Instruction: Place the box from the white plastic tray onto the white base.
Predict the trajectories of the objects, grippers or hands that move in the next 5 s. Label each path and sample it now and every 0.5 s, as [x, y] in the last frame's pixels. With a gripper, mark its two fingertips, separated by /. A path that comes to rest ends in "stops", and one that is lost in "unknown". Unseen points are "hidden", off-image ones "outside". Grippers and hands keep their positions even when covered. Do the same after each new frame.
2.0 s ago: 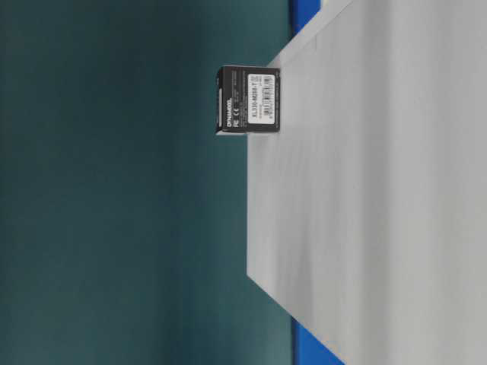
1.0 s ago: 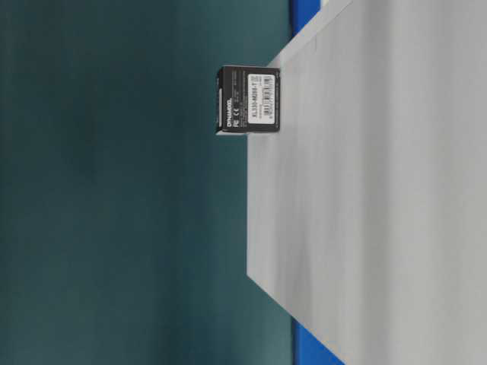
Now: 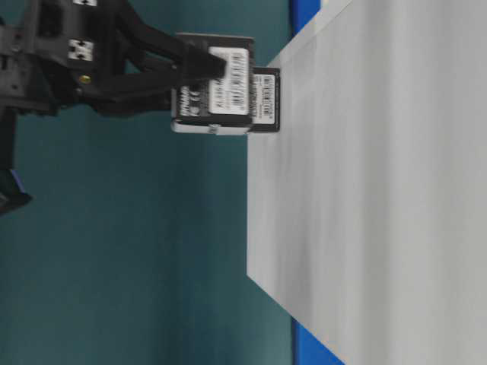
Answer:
black Dynamixel box: [213, 84] [234, 82] [255, 80] [272, 79] stops
black robot gripper: [225, 68]/[209, 86] [247, 67]/[229, 85] [269, 66]/[249, 84] [287, 65]/[266, 83] [290, 63]/[269, 82] [299, 64]/[269, 87] [287, 68]/[254, 92] [269, 72]/[240, 94] outside outside outside

